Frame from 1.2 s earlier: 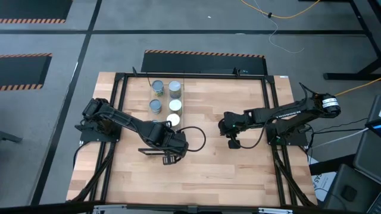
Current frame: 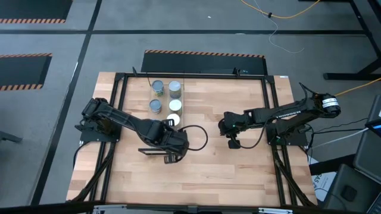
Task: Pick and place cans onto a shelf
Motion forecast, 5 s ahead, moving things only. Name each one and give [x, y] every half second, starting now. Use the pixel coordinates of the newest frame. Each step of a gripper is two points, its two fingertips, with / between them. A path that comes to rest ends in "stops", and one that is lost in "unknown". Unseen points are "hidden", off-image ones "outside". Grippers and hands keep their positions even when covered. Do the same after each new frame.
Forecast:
robot's left gripper: [175, 141]/[176, 144] [191, 130]/[191, 133] [181, 113]/[181, 116] [161, 106]/[161, 109] [145, 106]/[145, 109] [140, 110]/[140, 113] [142, 113]/[142, 116] [143, 114]/[143, 116] [147, 115]/[147, 117] [148, 112]/[148, 114] [151, 116]/[151, 118]
robot's right gripper: [221, 135]/[220, 134] [221, 135]/[220, 134] [217, 135]/[217, 133] [211, 130]/[211, 128] [210, 122]/[210, 120] [226, 120]/[225, 118] [245, 120]/[244, 118] [257, 121]/[256, 120] [249, 127]/[248, 125] [243, 129]/[242, 128] [241, 130]/[240, 129]

